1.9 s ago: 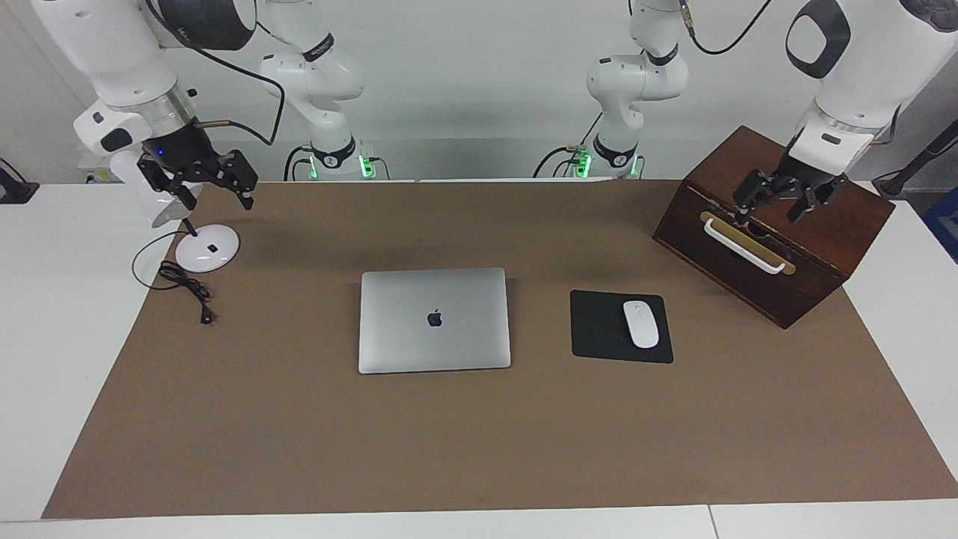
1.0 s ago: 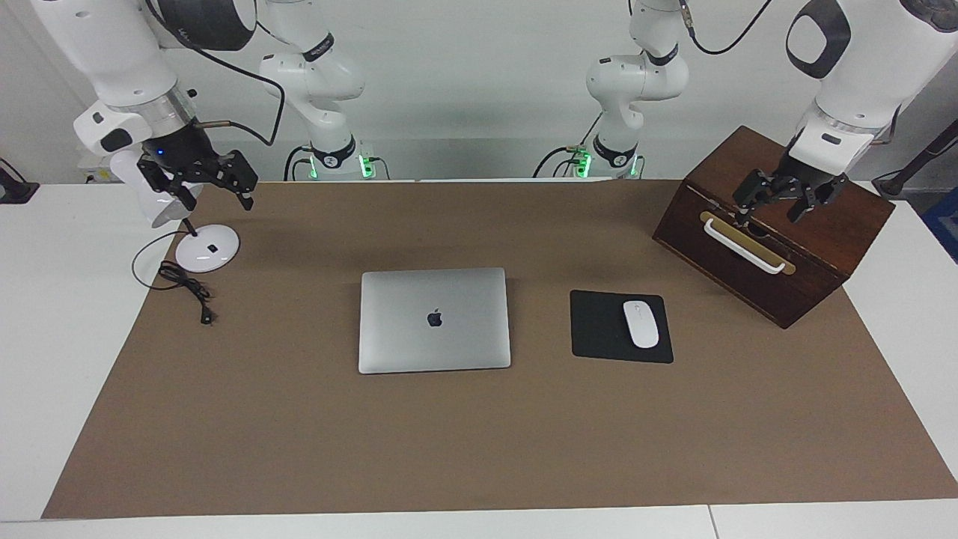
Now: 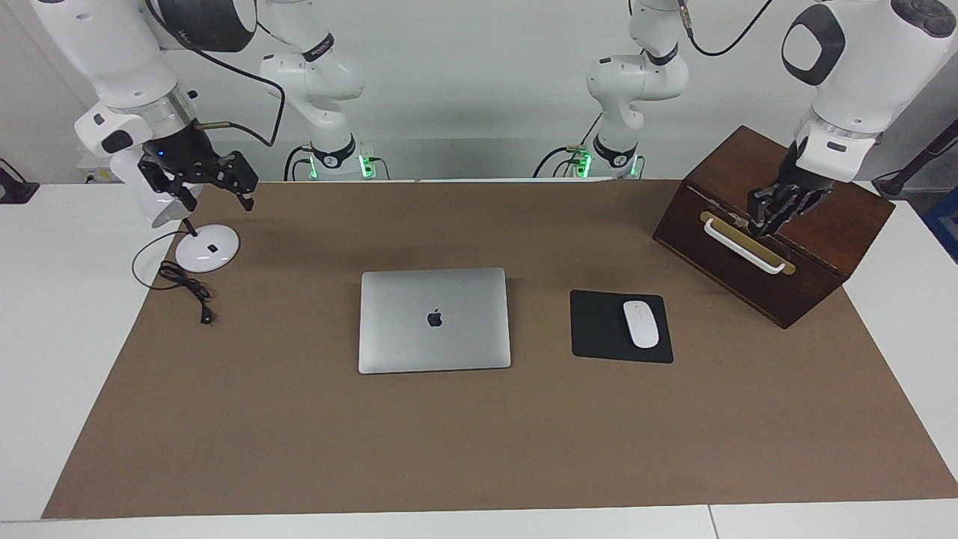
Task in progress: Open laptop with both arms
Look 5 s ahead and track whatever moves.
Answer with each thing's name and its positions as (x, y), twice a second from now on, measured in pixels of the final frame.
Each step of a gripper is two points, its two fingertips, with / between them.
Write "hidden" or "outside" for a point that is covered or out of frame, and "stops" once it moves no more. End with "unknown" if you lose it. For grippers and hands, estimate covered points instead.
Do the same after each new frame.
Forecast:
robot's left gripper: (755, 233)/(772, 229) (768, 236)/(769, 236) (772, 243)/(772, 243) (755, 256)/(755, 256) (683, 261)/(683, 261) (627, 252)/(628, 252) (585, 249)/(585, 249) (551, 257)/(551, 257) (530, 264)/(530, 265) (516, 269)/(517, 269) (507, 272)/(508, 273)
robot's right gripper: (195, 207)/(248, 207) (195, 207)/(248, 207) (192, 208)/(245, 208) (192, 208)/(245, 209) (185, 208)/(237, 209) (176, 212)/(229, 211) (195, 222)/(244, 220) (222, 225)/(264, 225) (275, 225)/(311, 226) (349, 230)/(380, 231) (377, 229)/(400, 229)

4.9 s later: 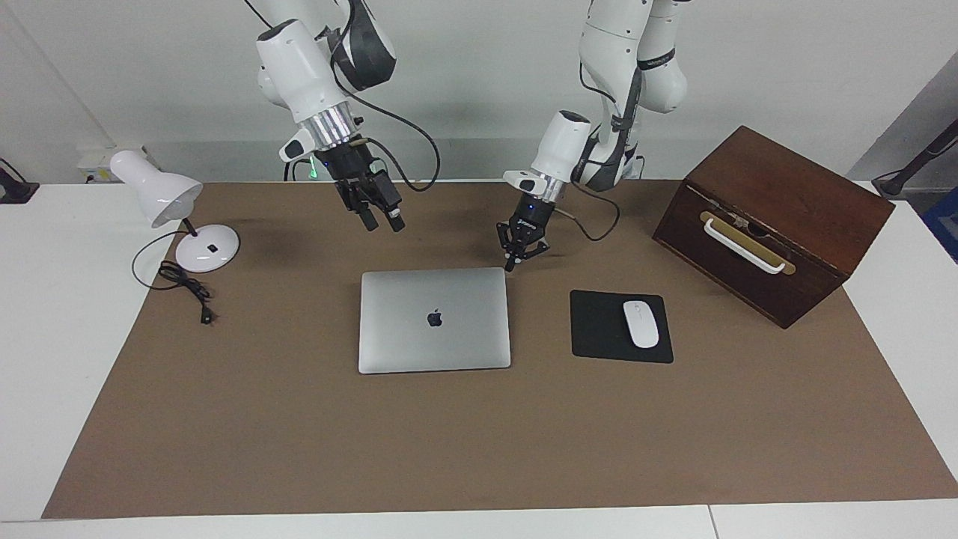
robot's left gripper: (508, 271)/(508, 272) (503, 281)/(503, 281) (500, 290)/(501, 290) stops
robot's right gripper: (375, 230)/(399, 230) (388, 225)/(406, 229) (390, 224)/(404, 230) (397, 217)/(416, 226) (400, 216)/(422, 223) (409, 232)/(429, 237) (416, 246)/(434, 251) (420, 259)/(437, 266) (424, 261)/(440, 268) (432, 257)/(448, 265) (433, 260)/(449, 269)

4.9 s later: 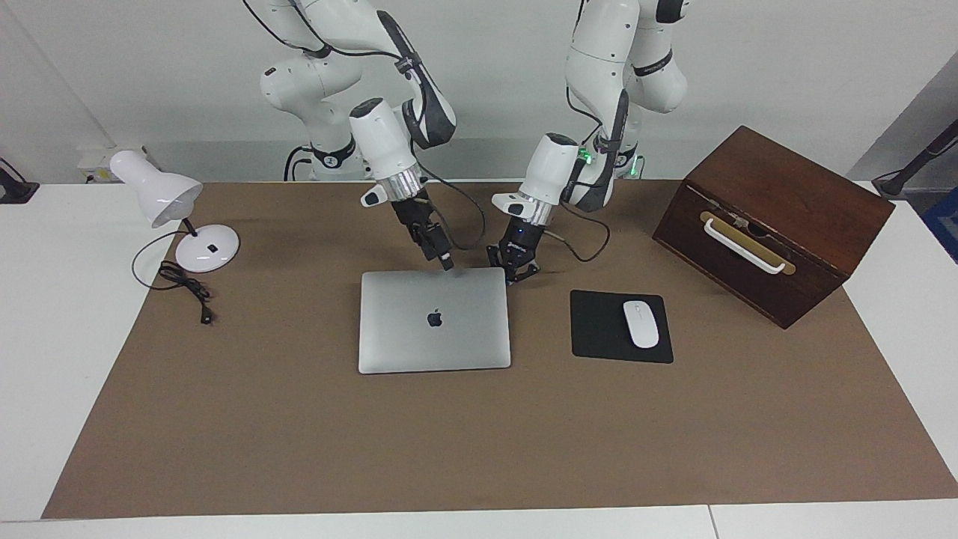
robot's right gripper: (433, 260)/(449, 269) (432, 262)/(448, 271) (434, 264)/(450, 274) (433, 269)/(449, 279) (434, 277)/(450, 287) (446, 277)/(462, 288) (451, 276)/(468, 289) (444, 278)/(461, 293) (437, 284)/(454, 299) (433, 290)/(451, 307) (434, 297)/(453, 315)

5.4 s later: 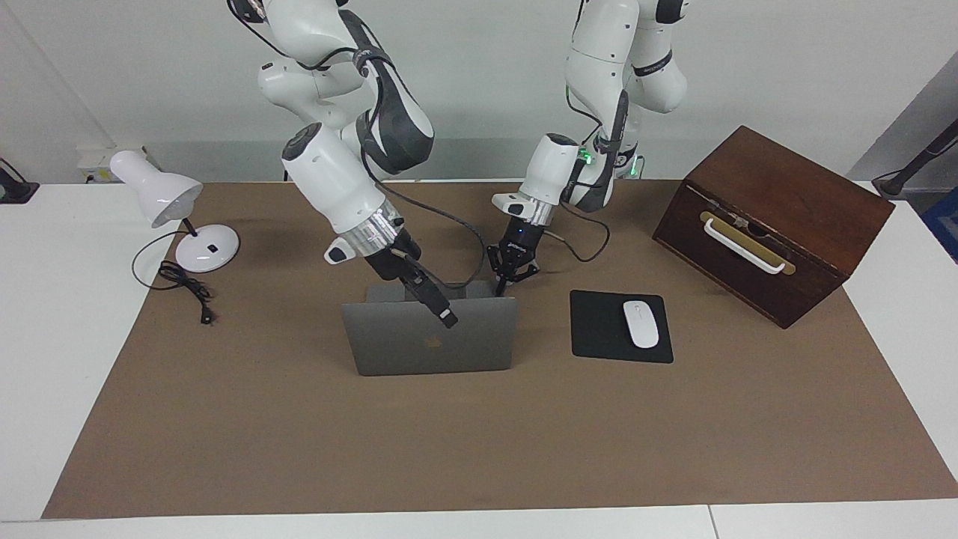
robot's left gripper: (499, 294)/(499, 294) (499, 294)/(499, 294) (499, 294)/(499, 294) (499, 294)/(499, 294) (505, 300)/(505, 300) (516, 298)/(517, 298) (543, 280)/(543, 280) (591, 255)/(592, 255) (642, 230)/(643, 231) (701, 209)/(702, 209) (747, 194)/(771, 194)
robot's right gripper: (432, 306)/(451, 324) (431, 319)/(450, 339) (431, 326)/(450, 346) (426, 325)/(445, 345) (413, 306)/(433, 327) (380, 270)/(406, 289) (288, 232)/(330, 239) (209, 220)/(265, 217) (169, 207)/(229, 205) (182, 210)/(239, 209) (191, 210)/(246, 210)

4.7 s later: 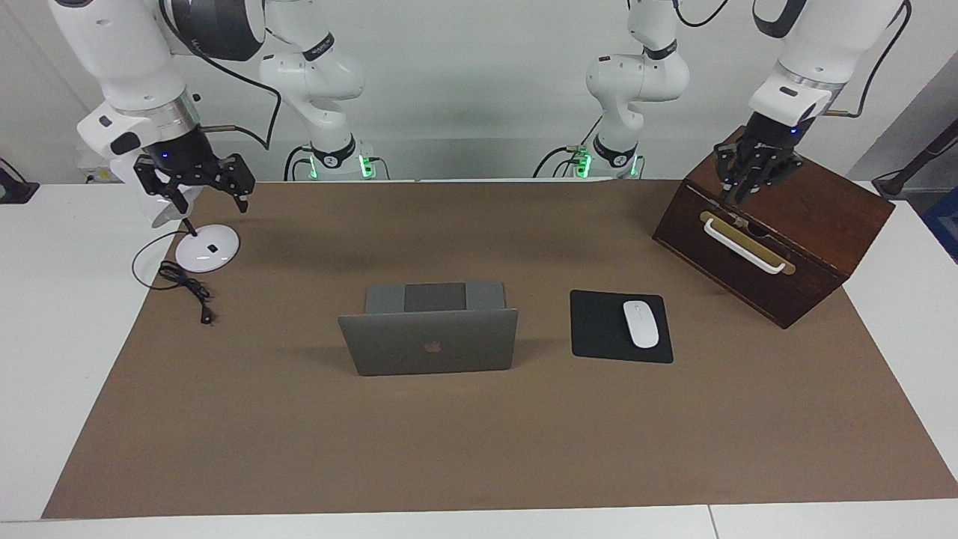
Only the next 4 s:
robot's left gripper: (726, 199)/(738, 200) (744, 194)/(785, 195) stops

